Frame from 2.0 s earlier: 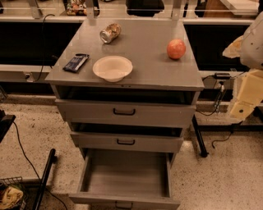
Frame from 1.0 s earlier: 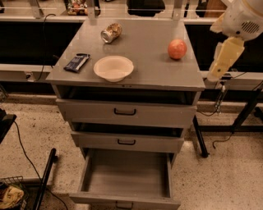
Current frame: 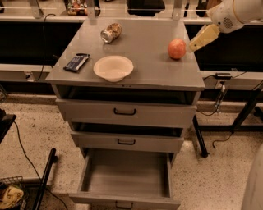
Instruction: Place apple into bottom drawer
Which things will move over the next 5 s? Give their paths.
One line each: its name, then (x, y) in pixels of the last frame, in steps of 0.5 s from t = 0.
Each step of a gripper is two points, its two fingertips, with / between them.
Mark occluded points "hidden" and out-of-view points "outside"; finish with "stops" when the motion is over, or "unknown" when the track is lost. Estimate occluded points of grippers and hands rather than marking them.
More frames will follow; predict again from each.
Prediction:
red apple: (176, 49) (176, 49) (176, 49) (176, 49) (176, 49) (175, 49) (178, 39) (183, 41) (179, 50) (176, 54) (171, 72)
robot gripper: (191, 49)/(191, 44) (179, 49)/(181, 43) (172, 52)/(174, 45) (165, 56)/(169, 47) (162, 57)/(167, 47) (165, 53)/(169, 44) (168, 44)/(173, 32) (174, 48)/(178, 34) (169, 57)/(173, 42) (166, 62)/(170, 47) (161, 80)/(165, 63)

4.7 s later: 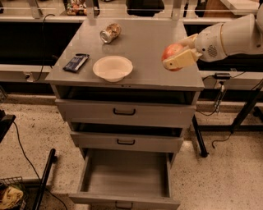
red apple: (174, 57) (169, 79) (165, 99) (160, 118) (155, 135) (149, 152) (146, 162) (144, 165) (143, 165) (141, 168) (140, 171)
robot gripper: (164, 65)/(167, 50) (159, 88)/(164, 70) (155, 107)/(161, 89) (152, 126)/(157, 109) (147, 143)/(152, 126) (142, 160)/(146, 142) (139, 171)/(143, 153) (138, 174)/(142, 156) (137, 173)/(141, 156) (136, 176)/(138, 159) (136, 179)/(138, 163)

